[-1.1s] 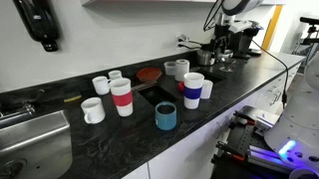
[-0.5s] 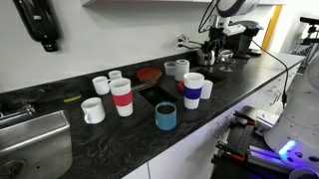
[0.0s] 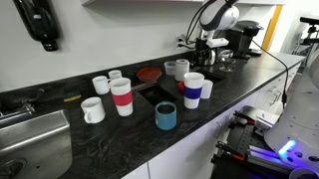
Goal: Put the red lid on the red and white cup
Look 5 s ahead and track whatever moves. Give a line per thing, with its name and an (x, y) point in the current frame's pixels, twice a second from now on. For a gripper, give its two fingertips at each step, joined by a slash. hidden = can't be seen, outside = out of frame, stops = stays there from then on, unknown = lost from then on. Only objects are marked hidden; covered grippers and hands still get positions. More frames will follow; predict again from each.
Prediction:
red lid: (185, 87) (185, 87) (185, 87) (185, 87) (185, 87) (180, 79) (170, 66) (160, 59) (153, 59) (143, 60) (132, 65)
gripper: (202, 66)/(193, 69) (202, 65)/(192, 68) (198, 73)/(188, 75) (196, 81)/(186, 84) (192, 83)/(186, 85) (186, 78)/(184, 79) (178, 64)/(176, 64) (161, 55)/(159, 55) (156, 57)/(154, 58) (154, 58)/(153, 58) (135, 62)/(134, 62)

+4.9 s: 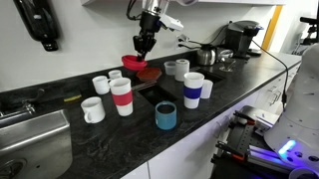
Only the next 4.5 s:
red lid: (134, 63) (128, 70) (122, 77) (120, 77) (117, 77) (115, 74) (116, 75) (120, 78) stops
gripper: (142, 61)/(140, 61) (126, 65)/(125, 65) (128, 74)/(126, 75) (127, 74)/(126, 75) (121, 74)/(120, 75) (120, 70)/(119, 71) (121, 71)/(120, 72) (124, 74)/(123, 75) (125, 72)/(121, 76) (126, 63)/(117, 69)

